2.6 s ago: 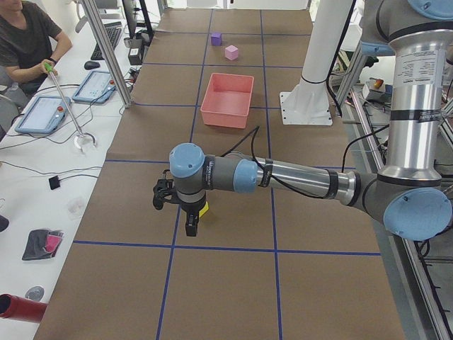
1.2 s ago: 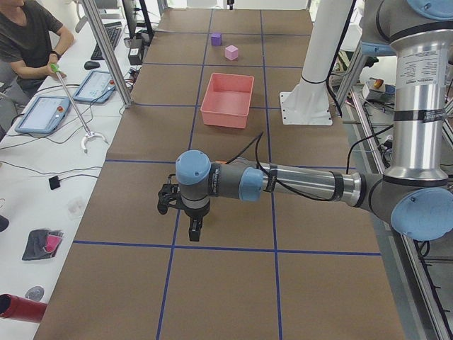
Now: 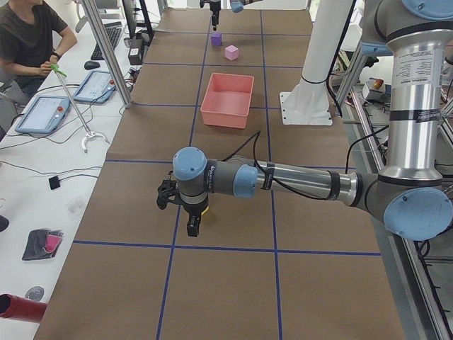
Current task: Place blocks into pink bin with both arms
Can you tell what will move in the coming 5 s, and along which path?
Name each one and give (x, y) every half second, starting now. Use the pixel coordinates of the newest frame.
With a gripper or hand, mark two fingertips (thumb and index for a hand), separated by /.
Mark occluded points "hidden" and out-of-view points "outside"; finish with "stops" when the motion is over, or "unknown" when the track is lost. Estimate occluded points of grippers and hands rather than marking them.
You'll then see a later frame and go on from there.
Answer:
purple block: (216, 39) (216, 39) (216, 39) (215, 39) (213, 38) (214, 43) (219, 54) (229, 67) (236, 78) (239, 86) (242, 93)
human hand on the left: (51, 64)/(52, 70) (61, 53)/(63, 55) (70, 41)/(74, 40) stops
human hand on the right: (48, 62)/(47, 69) (52, 56)/(49, 62) (55, 50)/(52, 55) stops
robot's left gripper: (196, 233)/(201, 209) (195, 233)/(200, 209) (195, 232)/(199, 208) (195, 221)/(198, 198) (200, 202)/(203, 182) (197, 199)/(205, 181) (197, 202)/(209, 186) (196, 202)/(208, 186) (191, 203)/(203, 187) (186, 206)/(198, 190) (189, 211)/(200, 194)
robot's right gripper: (216, 30)/(218, 24) (215, 37)/(217, 31) (216, 40)/(218, 34) (216, 40)/(218, 36) (213, 37)/(215, 34) (210, 41)/(213, 39) (218, 52)/(222, 50) (228, 68)/(232, 65) (237, 78)/(240, 74) (241, 82)/(244, 78) (241, 82)/(245, 75)

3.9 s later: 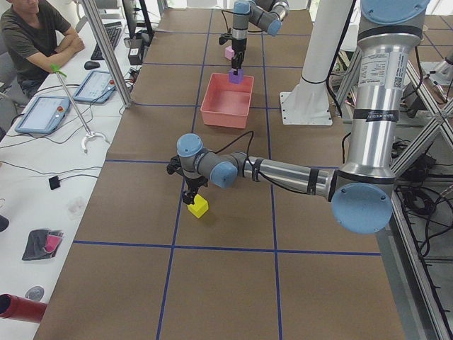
purple block: (236, 76) (238, 84) (241, 91) (242, 95) (242, 95) (242, 95) (242, 95) hidden (242, 95) stops
yellow block: (197, 207) (198, 207) (198, 206) (198, 206) (198, 196) (198, 171) (200, 145) (208, 115) (219, 94) (225, 97) (231, 101)
robot's left gripper: (193, 203)/(206, 187) (187, 205)/(199, 189) (188, 210)/(199, 194) (190, 211)/(201, 196) (194, 211)/(202, 200) (196, 190)/(202, 180) (199, 136)/(201, 127) (216, 104)/(216, 96) (221, 99)/(221, 91) (226, 100)/(226, 93) (231, 104)/(231, 97)
robot's right gripper: (235, 75)/(238, 72) (240, 81)/(243, 77) (241, 82)/(245, 76) (237, 79)/(242, 73) (221, 61)/(227, 56) (218, 49)/(223, 43) (223, 42)/(225, 35) (229, 43)/(227, 36) (230, 44)/(227, 37) (233, 51)/(230, 45) (234, 51)/(227, 46)

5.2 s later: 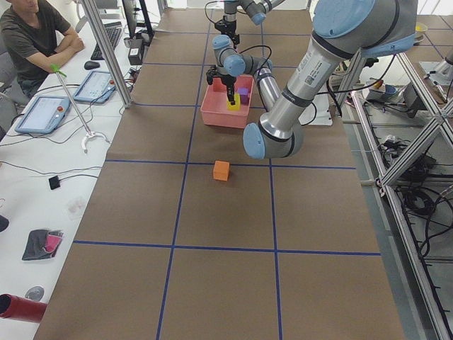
pink block: hidden hidden (232, 50) hidden hidden hidden (219, 54) (223, 67) (227, 79) (228, 85) (228, 89)
yellow block: (234, 102) (234, 103) (235, 103) (236, 105) (237, 109) stops
robot's left gripper: (233, 105)/(233, 99) (234, 106)/(234, 99) (235, 106)/(235, 100) (234, 107)/(234, 100) (231, 105)/(231, 93) (224, 117)/(225, 104) (211, 151)/(216, 138) (207, 170)/(214, 155) (208, 174)/(214, 159) (214, 167)/(219, 152) (215, 171)/(220, 157)
robot's right gripper: (235, 50)/(226, 45) (237, 52)/(228, 47) (238, 53)/(229, 48) (238, 54)/(229, 49) (236, 54)/(231, 50) (228, 53)/(223, 49) (218, 59)/(216, 55) (225, 74)/(224, 69) (231, 85)/(230, 79) (231, 89)/(230, 83) (230, 90)/(229, 84)

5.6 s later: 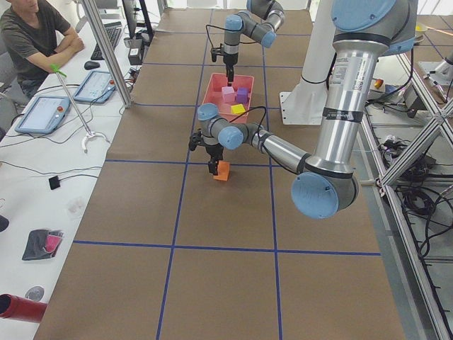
orange block: (221, 171) (223, 164) (225, 156) (219, 125) (213, 94) (217, 97) (221, 100) (221, 103) stops
robot's left gripper: (216, 176)/(221, 162) (217, 176)/(221, 165) (222, 159)/(225, 150) (214, 111)/(216, 103) (210, 96)/(210, 89) (217, 101)/(217, 94) (220, 104)/(220, 97) (219, 100)/(220, 88) (212, 106)/(213, 92) (191, 154)/(198, 137) (173, 213)/(183, 191)
robot's right gripper: (228, 81)/(226, 72) (219, 56)/(219, 49) (219, 49)/(218, 42) (219, 44)/(217, 37) (219, 43)/(217, 35) (219, 43)/(217, 35) (219, 43)/(217, 35) (219, 42)/(217, 34) (215, 30)/(215, 24) (214, 15)/(215, 9) (214, 9)/(216, 4)

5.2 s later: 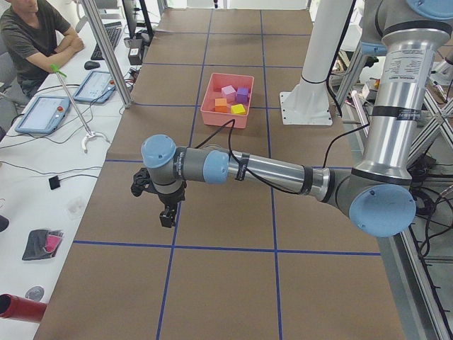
human hand on the left: (72, 40)/(76, 37) (72, 39)/(76, 37) (72, 39)/(76, 37) (71, 39)/(76, 37) (71, 39)/(76, 37) (71, 39)/(76, 37) (70, 38)/(75, 36) (65, 36)/(72, 35) (62, 34)/(69, 34) stops
robot's left gripper: (173, 223)/(182, 200) (179, 241)/(184, 215) (183, 247)/(188, 220) (187, 256)/(191, 230) (193, 256)/(197, 229) (203, 259)/(206, 232) (205, 271)/(207, 244) (197, 280)/(201, 252) (189, 273)/(193, 246) (184, 260)/(186, 233) (182, 244)/(184, 218)

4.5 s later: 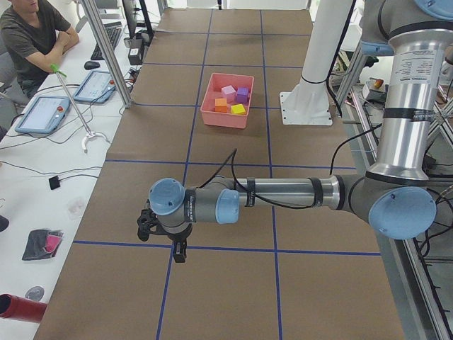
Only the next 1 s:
robot's left gripper: (184, 258)/(186, 231) (182, 244)/(184, 218) (185, 246)/(187, 220)

